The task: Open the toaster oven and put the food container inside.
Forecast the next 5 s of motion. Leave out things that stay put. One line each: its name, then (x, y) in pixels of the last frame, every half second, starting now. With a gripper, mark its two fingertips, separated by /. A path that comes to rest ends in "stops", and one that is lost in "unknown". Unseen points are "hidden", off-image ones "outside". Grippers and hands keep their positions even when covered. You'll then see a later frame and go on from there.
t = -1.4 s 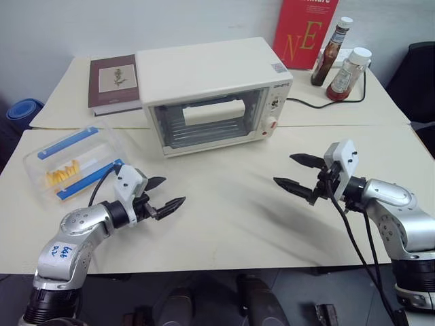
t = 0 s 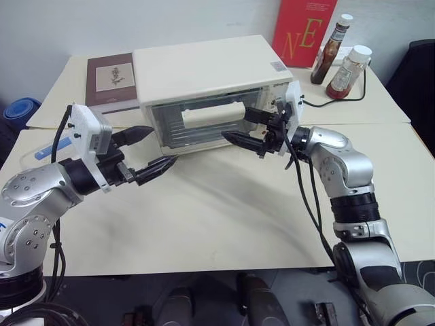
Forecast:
glass toaster oven door with white handle: (209, 120) (212, 142) (212, 152) (214, 165) (214, 171) stops
clear food container with blue clips: (74, 162) (74, 162) (74, 162) (74, 162) (74, 162) (74, 162) (74, 162) (71, 159) (61, 190) (126, 194) (186, 169)
left gripper: (154, 129)/(178, 156) (160, 97)/(178, 117) (190, 144)/(186, 149) (186, 169)/(184, 173) (139, 180)/(147, 190) (41, 170)/(39, 179) (51, 173)/(47, 179) (52, 177)/(50, 179) (30, 209)/(28, 211) (89, 197)/(86, 201) (148, 174)/(146, 177)
right gripper: (231, 111)/(221, 133) (237, 142)/(227, 166) (247, 157)/(236, 180) (286, 174)/(274, 201) (265, 151)/(259, 182) (243, 144)/(243, 177) (244, 140)/(243, 174) (254, 145)/(248, 177) (259, 147)/(254, 179) (282, 157)/(274, 183) (291, 162)/(278, 190)

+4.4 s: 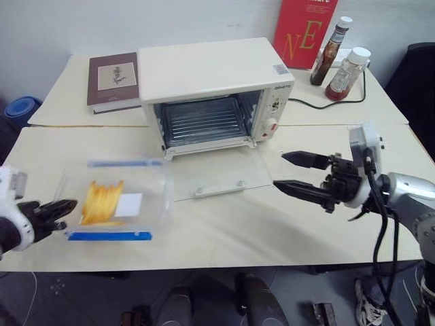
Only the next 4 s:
clear food container with blue clips: (114, 199) (174, 174) (204, 169) (207, 172) (208, 166) (207, 147) (204, 122) (202, 116) (202, 116)
left gripper: (77, 202)/(74, 206) (136, 178)/(134, 182) (170, 165)/(167, 169) (163, 158)/(167, 162) (169, 174)/(173, 178) (195, 189)/(193, 192) (197, 145)/(196, 148) (174, 148)/(178, 156) (113, 149)/(122, 185)
right gripper: (281, 156)/(273, 182) (289, 161)/(277, 189) (295, 163)/(280, 190) (287, 179)/(279, 195) (261, 184)/(260, 190) (236, 165)/(235, 167) (231, 130)/(230, 133) (250, 160)/(250, 162) (264, 198)/(264, 200)

